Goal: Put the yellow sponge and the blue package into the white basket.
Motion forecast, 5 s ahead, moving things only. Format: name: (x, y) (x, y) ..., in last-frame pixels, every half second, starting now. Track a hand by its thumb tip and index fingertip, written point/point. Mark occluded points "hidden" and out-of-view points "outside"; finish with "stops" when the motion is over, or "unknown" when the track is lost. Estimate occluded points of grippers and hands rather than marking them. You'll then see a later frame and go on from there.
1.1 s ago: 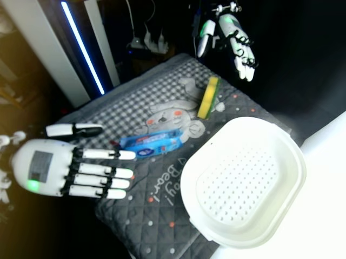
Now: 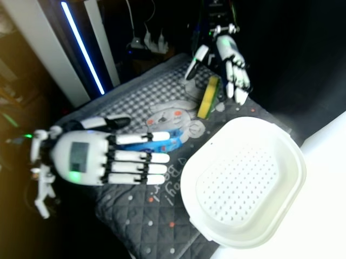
yellow and green sponge: (209, 98) (207, 95) (217, 85) (235, 69) (256, 110) (252, 142) (252, 150) stops
blue package: (150, 144) (149, 144) (167, 135) (199, 120) (241, 151) (238, 187) (232, 193) (227, 190) stops
left robot hand: (130, 121)/(169, 135) (141, 130)/(173, 141) (165, 125)/(196, 136) (200, 110)/(233, 123) (238, 141)/(275, 148) (233, 172)/(271, 191) (205, 142)/(234, 165) (163, 86)/(171, 114) (95, 85)/(112, 102) (77, 76)/(101, 81) (73, 65)/(102, 60)
right robot hand: (187, 79)/(230, 97) (200, 85)/(218, 104) (215, 77)/(225, 100) (233, 60)/(246, 88) (249, 103)/(285, 132) (243, 133)/(279, 156) (226, 109)/(280, 128) (203, 55)/(279, 69) (190, 34)/(258, 42) (187, 17)/(250, 26) (187, 2)/(248, 14)

